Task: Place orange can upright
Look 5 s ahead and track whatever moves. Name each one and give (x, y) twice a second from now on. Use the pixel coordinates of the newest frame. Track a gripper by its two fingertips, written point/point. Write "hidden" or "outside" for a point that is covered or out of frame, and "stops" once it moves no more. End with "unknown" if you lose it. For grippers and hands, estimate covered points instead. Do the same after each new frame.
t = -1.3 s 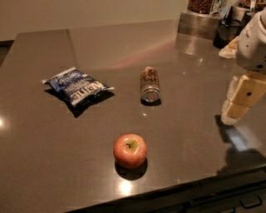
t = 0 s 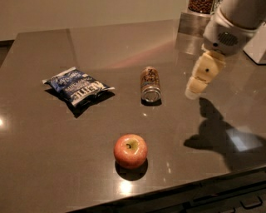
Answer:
orange can: (150, 84) (150, 84) (150, 84) (150, 84) (150, 84) (150, 84) (150, 83) (150, 80) (154, 72) (154, 68) (153, 65)
robot gripper: (190, 97)/(204, 47) (162, 84)/(191, 50) (135, 71)/(179, 52) (127, 74)/(176, 62) (124, 79)/(175, 72) (125, 82)/(172, 75) (129, 81)/(166, 74) (135, 79)/(159, 73) (140, 69)/(158, 64) (140, 66)/(157, 60) (141, 62)/(157, 56)

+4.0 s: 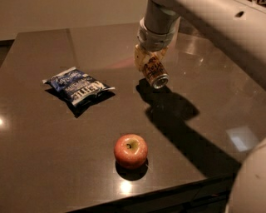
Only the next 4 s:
orange can: (154, 72) (154, 68) (153, 65) (153, 62) (153, 59) (152, 57) (152, 56) (152, 58) (152, 59)
robot gripper: (140, 69)/(158, 64) (140, 66)/(157, 60) (141, 62)/(157, 56) (141, 59)/(157, 51) (141, 55)/(158, 47) (141, 52)/(159, 42) (142, 51)/(160, 41) (142, 53)/(161, 43) (143, 55)/(162, 44)

